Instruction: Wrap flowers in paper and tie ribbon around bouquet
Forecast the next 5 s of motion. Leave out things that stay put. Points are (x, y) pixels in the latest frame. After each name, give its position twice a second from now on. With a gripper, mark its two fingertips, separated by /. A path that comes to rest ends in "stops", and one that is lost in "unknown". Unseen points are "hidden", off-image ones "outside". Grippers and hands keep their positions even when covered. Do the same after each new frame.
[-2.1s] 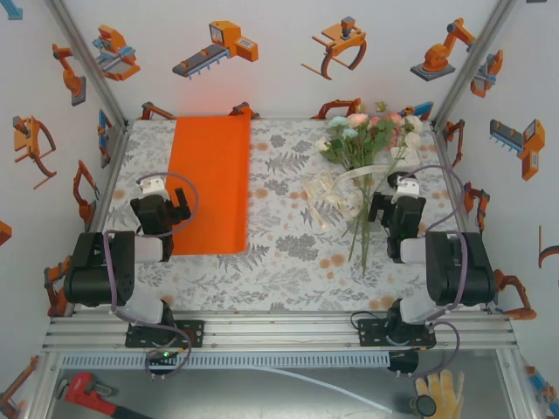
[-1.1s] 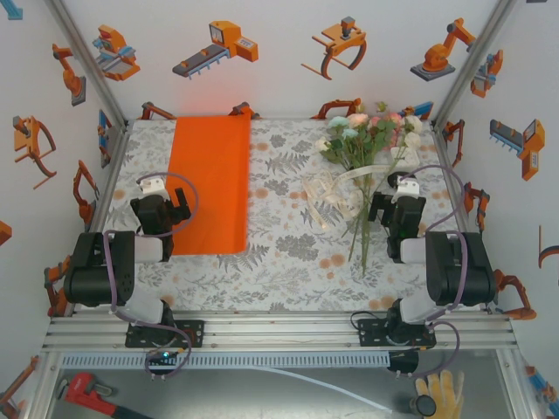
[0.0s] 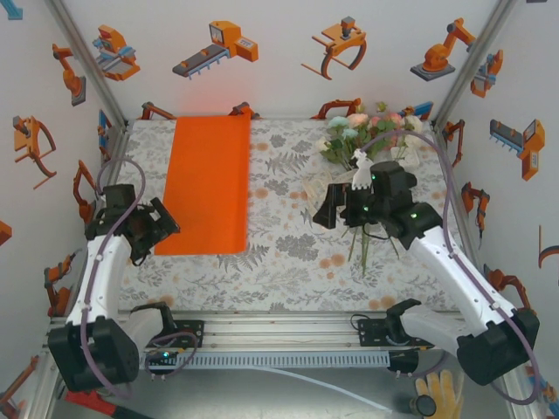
orange wrapping paper: (207, 184) (207, 184) (207, 184) (207, 184) (208, 184) (208, 184) (208, 183) (194, 185) (204, 185) stops
robot's left gripper: (139, 239)/(166, 220) (140, 236)/(162, 218) (141, 239)/(161, 224) (145, 233)/(160, 222) (148, 231)/(160, 222) (155, 231)/(166, 223) (160, 222)/(160, 222) (199, 165)/(199, 165) (228, 168)/(228, 168) (169, 201)/(185, 192) (182, 225)/(191, 215)
robot's right gripper: (317, 203)/(340, 201) (253, 218)/(278, 212) (234, 220)/(258, 216) (234, 219)/(254, 216) (234, 219)/(253, 216) (235, 219)/(254, 216) (234, 220)/(256, 216) (245, 205)/(267, 196) (222, 205)/(232, 199) (232, 191)/(232, 191) (243, 184)/(243, 184)

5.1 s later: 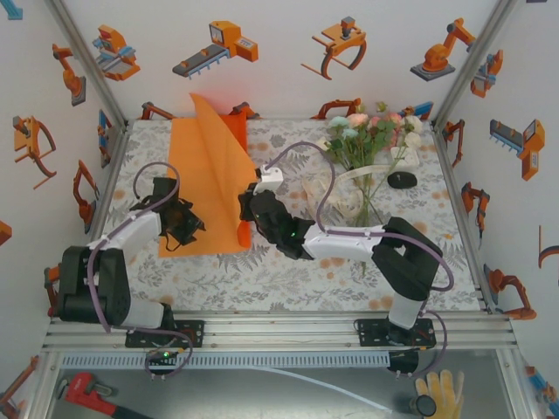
orange wrapping paper: (208, 182) (218, 180) (228, 180) (217, 185) (222, 187) (237, 202) (236, 202) (238, 209) (241, 217) (238, 213) (233, 207)
robot's left gripper: (184, 229)/(192, 220) (170, 232)/(176, 224) (160, 230)/(169, 221) (167, 218)/(177, 208) (163, 220)/(172, 211) (158, 209)/(171, 199) (168, 206)/(183, 195) (165, 219)/(178, 209) (154, 214)/(166, 203) (140, 224)/(151, 213) (143, 209)/(153, 198)
robot's right gripper: (246, 185)/(246, 185) (285, 191)/(285, 191) (302, 226)/(316, 233) (254, 177)/(272, 176) (273, 204)/(287, 204) (269, 256)/(285, 257) (267, 189)/(285, 191) (283, 198)/(283, 198) (279, 237)/(279, 237) (289, 222)/(289, 222) (289, 214)/(289, 214)

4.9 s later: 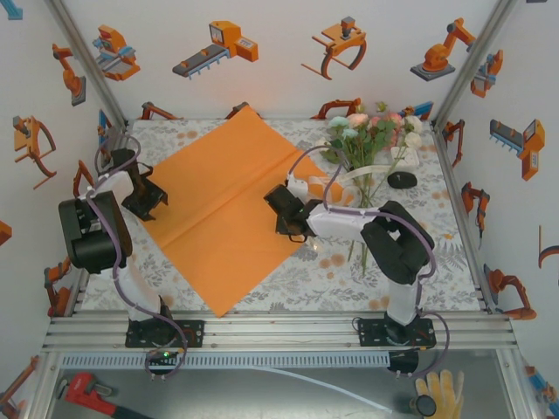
cream ribbon: (336, 194) (325, 196) (325, 196) (328, 196) (330, 198) stops
peach flower stem: (361, 166) (361, 166) (361, 166) (361, 166) (361, 166) (361, 166) (361, 166) (361, 166) (362, 166) (365, 157) (375, 112)
pink rose stem: (377, 164) (377, 164) (377, 164) (377, 164) (377, 164) (377, 164) (377, 164) (377, 164) (377, 164) (379, 152) (390, 105)
robot's left gripper: (144, 210)/(154, 198) (145, 203)/(158, 187) (182, 220)/(198, 208) (180, 221)/(196, 210) (173, 220)/(188, 207) (178, 218)/(196, 205) (183, 207)/(206, 195) (182, 212)/(205, 200) stops
robot's right gripper: (287, 216)/(287, 216) (308, 200)/(309, 200) (291, 179)/(307, 181) (302, 194)/(310, 193) (361, 179)/(361, 179) (415, 138)/(425, 144) (369, 147)/(383, 151) (363, 157)/(376, 159) (363, 151)/(374, 152) (367, 149)/(369, 149) (381, 102)/(383, 102)

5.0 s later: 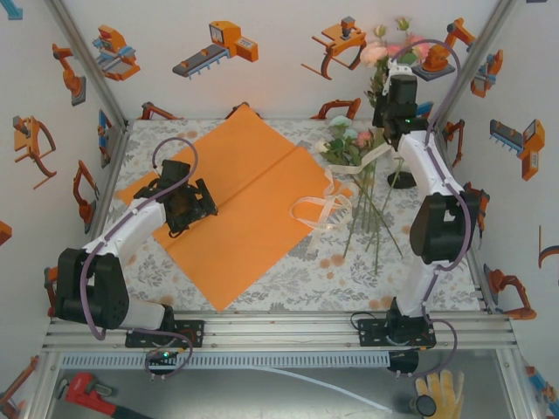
orange wrapping paper: (228, 204) (228, 204) (228, 204) (228, 205) (231, 206) (231, 206) (233, 208) (236, 212) (239, 216) stops
peach flower stem: (375, 112) (361, 75) (281, 92) (227, 150) (232, 165) stops
pink rose stem: (390, 105) (374, 71) (293, 87) (239, 145) (244, 161) stops
robot's left gripper: (182, 213)/(206, 201) (180, 206)/(204, 194) (165, 195)/(191, 182) (168, 209)/(195, 196) (178, 218)/(202, 205) (215, 181)/(234, 173) (229, 168)/(241, 164) (234, 161)/(236, 161) (234, 159)/(237, 159) (228, 156)/(243, 154) (227, 158)/(245, 155)
robot's right gripper: (381, 102)/(383, 102) (386, 37)/(389, 38) (276, 81)/(278, 81) (234, 133)/(236, 133) (237, 136)/(249, 140) (256, 136)/(268, 138) (262, 215)/(270, 215) (273, 219)/(281, 220) (277, 227)/(284, 228) (284, 224)/(296, 225) (382, 148)/(404, 158)

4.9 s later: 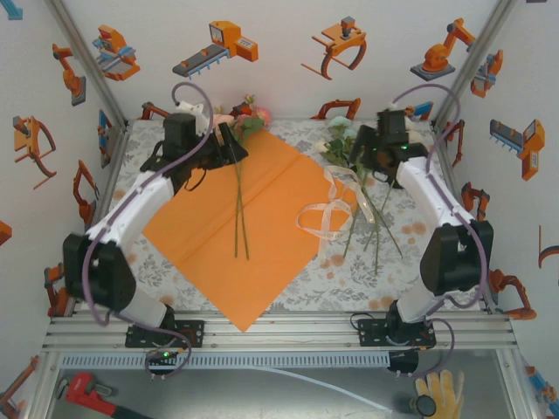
cream ribbon: (335, 210) (335, 210) (325, 205) stops
light blue flower stem: (356, 174) (356, 174) (356, 174) (363, 175) (374, 161) (369, 120) (288, 140) (238, 157) (242, 161) stops
cream flower stem: (395, 170) (395, 170) (384, 162) (384, 161) (383, 148) (386, 111) (301, 131) (251, 148) (253, 159) (273, 170) (275, 170)
white rosebud stem: (353, 186) (353, 186) (353, 186) (359, 188) (367, 189) stops
coral pink flower spray: (367, 175) (367, 175) (367, 175) (369, 175) (379, 176) stops
robot's left gripper: (222, 144)/(240, 140) (232, 196)/(255, 196) (231, 201)/(256, 200) (230, 200)/(256, 200) (229, 201)/(255, 200) (221, 199)/(248, 198) (186, 197)/(216, 191) (184, 204)/(214, 198) (185, 206)/(214, 199) (187, 207)/(216, 200) (199, 200)/(226, 196)
robot's right gripper: (360, 147)/(381, 156) (377, 163)/(399, 171) (357, 165)/(379, 171) (367, 170)/(376, 172) (380, 155)/(380, 155) (375, 125)/(375, 125) (258, 130)/(258, 130) (244, 150)/(247, 150) (237, 150)/(254, 153) (246, 123)/(267, 125) (371, 127)/(394, 131)

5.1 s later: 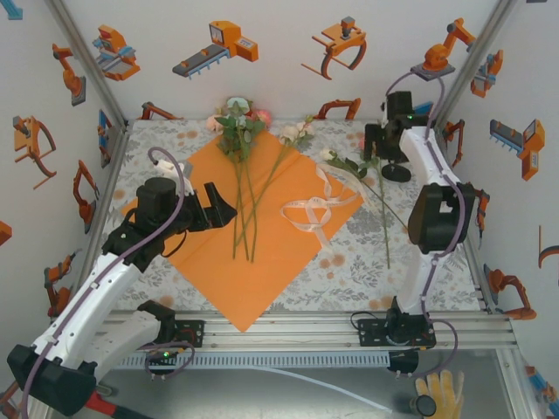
cream ribbon: (323, 204) (323, 204) (323, 204) (324, 204) (325, 203) (325, 204) (322, 209) (318, 215) (313, 220) stops
white rosebud stem: (367, 189) (367, 189) (367, 189) (373, 179) (377, 160) (375, 134) (360, 125) (323, 135) (287, 146) (263, 153) (258, 154)
coral pink flower spray: (380, 177) (380, 177) (377, 175) (379, 171) (382, 154) (386, 128) (381, 132) (362, 173) (343, 215) (332, 240) (332, 240)
robot's left gripper: (200, 200)/(227, 195) (200, 200)/(226, 197) (199, 201)/(226, 197) (199, 201)/(226, 197) (199, 201)/(226, 197) (198, 200)/(226, 196) (199, 200)/(226, 196) (201, 201)/(228, 196) (185, 202)/(214, 193) (179, 208)/(208, 199) (178, 209)/(207, 200)
robot's right gripper: (371, 148)/(393, 150) (371, 186)/(384, 185) (372, 187)/(380, 186) (377, 185)/(377, 185) (386, 159)/(386, 159) (383, 133)/(384, 133) (382, 133)/(385, 133) (383, 157)/(383, 157) (298, 141)/(298, 141) (253, 144)/(253, 144) (251, 155)/(263, 154)

